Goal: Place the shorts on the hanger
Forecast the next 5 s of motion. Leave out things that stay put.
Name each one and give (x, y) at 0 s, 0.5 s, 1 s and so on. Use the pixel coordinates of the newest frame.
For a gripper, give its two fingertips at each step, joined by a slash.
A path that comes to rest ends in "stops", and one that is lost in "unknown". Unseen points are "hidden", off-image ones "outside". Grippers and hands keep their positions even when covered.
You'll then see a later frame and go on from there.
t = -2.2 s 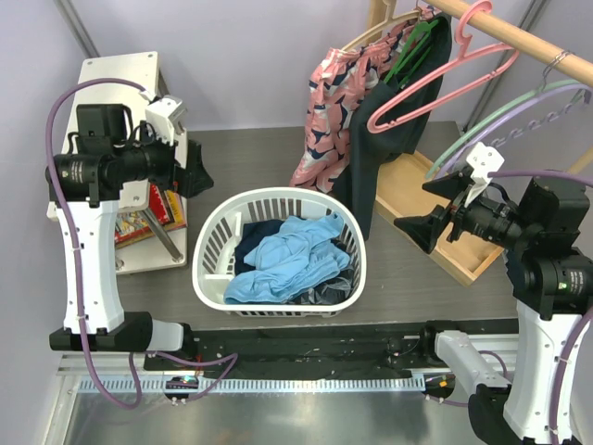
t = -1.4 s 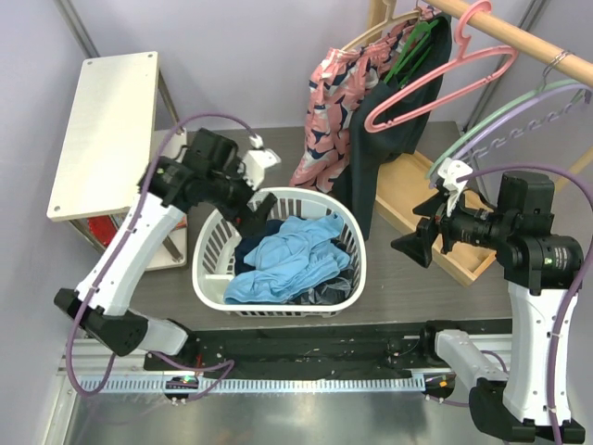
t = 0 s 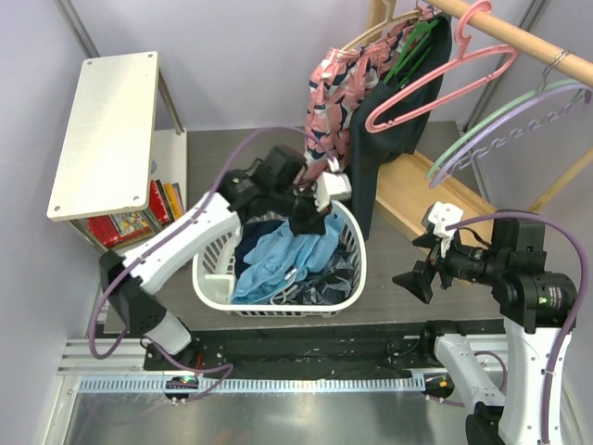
light blue shorts: (285, 254) (292, 243) (298, 244) (300, 245) (302, 244) (299, 242) (284, 233) (279, 231) (278, 232) (277, 212) (271, 165)
robot's left gripper: (324, 229)/(324, 231) (314, 189)/(315, 191) (322, 186)/(332, 210) (285, 270)/(274, 301) (302, 272)/(293, 298) (289, 279)/(289, 281) (230, 218)/(231, 219) (221, 209)/(222, 210) (224, 210)/(225, 211) (225, 204)/(226, 205) (196, 114)/(197, 115)
robot's right gripper: (394, 275)/(412, 241) (388, 260)/(404, 228) (383, 259)/(398, 227) (384, 264)/(398, 232) (384, 266)/(397, 235) (381, 268)/(394, 235) (353, 265)/(359, 230) (329, 221)/(335, 189) (315, 212)/(315, 186) (314, 197)/(314, 196) (344, 108)/(344, 107)

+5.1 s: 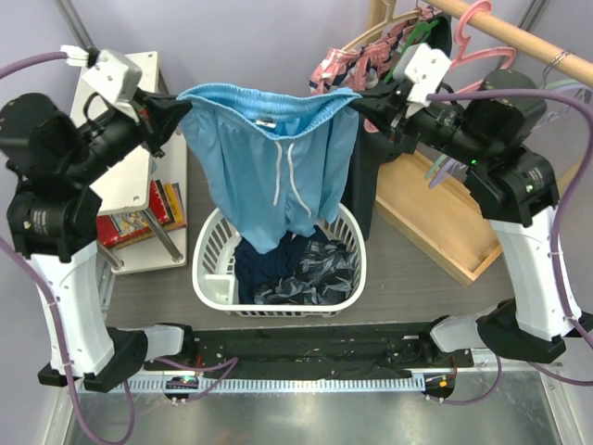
light blue shorts: (271, 158) (273, 181) (277, 231) (284, 251) stops
robot's left gripper: (188, 99)/(190, 100) (190, 103)/(192, 105) (230, 180)/(231, 181) (239, 238)/(243, 246) (233, 194)/(248, 218) (281, 145)/(297, 172) (271, 153)/(287, 182) (269, 155)/(284, 185) (266, 162)/(281, 193) (266, 163)/(281, 193) (261, 166)/(277, 198)
robot's right gripper: (351, 97)/(351, 96) (352, 107)/(352, 106) (332, 187)/(332, 186) (341, 249)/(344, 232) (360, 218)/(371, 185) (413, 117)/(444, 121) (411, 86)/(423, 107) (409, 80)/(415, 104) (394, 82)/(398, 94) (396, 88)/(397, 93) (378, 87)/(380, 91)

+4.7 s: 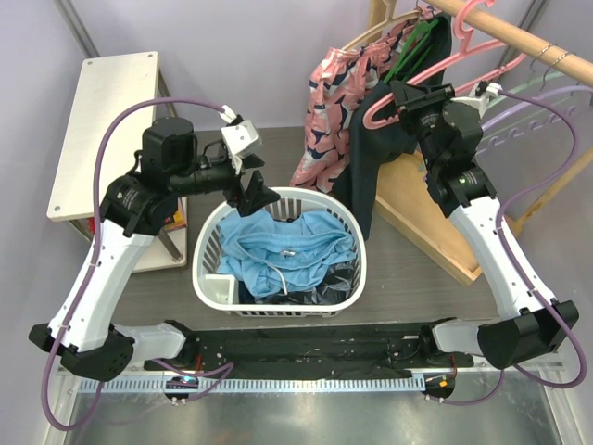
pink plastic hanger: (448, 74) (430, 86) (386, 112) (312, 154) (294, 233) (297, 262) (297, 243) (305, 232) (313, 231) (333, 231) (350, 237)
robot's left gripper: (265, 164)/(280, 195) (258, 173)/(274, 204) (242, 201)/(256, 234) (223, 172)/(243, 216) (230, 173)/(239, 221) (256, 226)/(253, 236) (247, 238)/(247, 240) (262, 240)/(262, 242) (266, 241)/(266, 243) (250, 206)/(265, 233) (243, 226)/(257, 243)
robot's right gripper: (394, 85)/(395, 90) (370, 97)/(372, 101) (356, 166)/(358, 167) (331, 229)/(331, 226) (342, 290)/(341, 286) (349, 302)/(348, 298) (341, 265)/(352, 232) (333, 228)/(338, 185) (331, 233)/(330, 213) (345, 229)/(345, 227) (368, 242)/(368, 240)

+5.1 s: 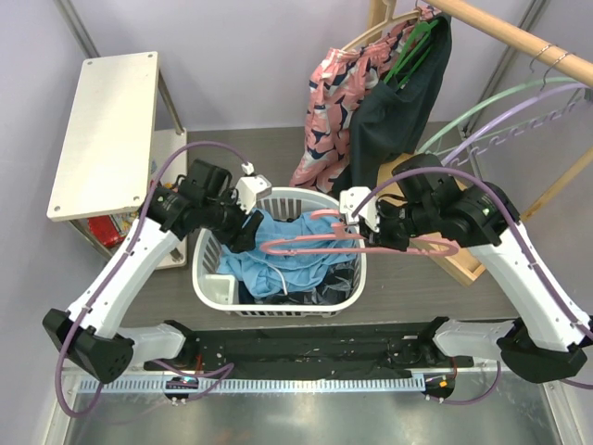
pink plastic hanger: (354, 239) (346, 236) (332, 236) (337, 240) (339, 242) (340, 243) (325, 236) (306, 235) (300, 229) (298, 231) (293, 232)
robot's left gripper: (242, 232)/(254, 246) (236, 241)/(242, 247) (244, 232)/(245, 233) (235, 244)/(243, 253) (235, 246)/(243, 254) (237, 246)/(241, 250) (245, 231)/(246, 232) (253, 225)/(254, 226) (219, 194)/(237, 216) (234, 217)/(235, 250) (249, 233)/(250, 239)
robot's right gripper: (366, 242)/(366, 240) (358, 240)/(358, 239) (344, 239)/(345, 237) (350, 243)/(350, 241) (352, 244)/(352, 243) (352, 245)/(352, 244) (340, 239)/(340, 238) (321, 238)/(321, 236) (315, 234)/(315, 232) (314, 232)/(314, 231) (309, 232)/(309, 231)

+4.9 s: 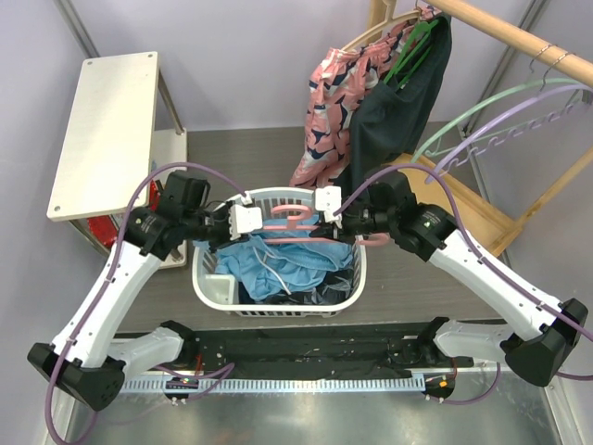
pink plastic hanger: (293, 232) (290, 230) (286, 226) (277, 208) (272, 195) (271, 189) (271, 193) (273, 223) (273, 230) (277, 233) (277, 239)
robot's left gripper: (249, 233)/(250, 239) (247, 226)/(250, 231) (247, 229)/(249, 234) (238, 223)/(241, 227) (238, 215)/(242, 219) (238, 214)/(242, 218) (236, 218)/(240, 222) (226, 242)/(229, 248) (222, 241)/(224, 247) (231, 243)/(231, 250) (226, 249)/(227, 255)
robot's right gripper: (309, 233)/(309, 231) (325, 233)/(337, 204) (340, 252)/(357, 227) (347, 219)/(371, 189) (334, 239)/(355, 220) (315, 230)/(337, 221) (325, 231)/(333, 228) (365, 209)/(365, 209) (375, 217)/(375, 217) (370, 221)/(371, 221) (340, 225)/(358, 218)

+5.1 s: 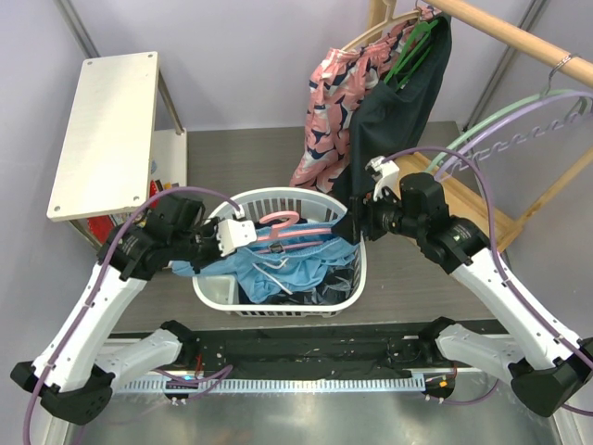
light blue shorts: (277, 261) (275, 261) (275, 260) (284, 253) (289, 255) (302, 252) (347, 238) (409, 212) (409, 186) (404, 168) (399, 163)
pink plastic hanger: (276, 241) (276, 245) (282, 244) (290, 231) (301, 234) (321, 230) (385, 214) (471, 180) (474, 128) (463, 98) (455, 82)
robot's left gripper: (224, 251)/(225, 256) (226, 254)/(227, 260) (233, 252)/(234, 258) (241, 233)/(241, 240) (255, 222)/(255, 228) (264, 219)/(265, 226) (247, 148)/(272, 187) (255, 145)/(280, 182) (254, 157)/(277, 194) (258, 161)/(280, 198) (263, 168)/(283, 206)
robot's right gripper: (333, 229)/(353, 218) (313, 258)/(322, 230) (329, 249)/(335, 215) (327, 232)/(327, 211) (335, 244)/(335, 236) (336, 237)/(336, 235) (404, 232)/(405, 231) (471, 208)/(472, 208) (457, 152)/(459, 152) (444, 111)/(445, 112) (439, 100)/(441, 101)

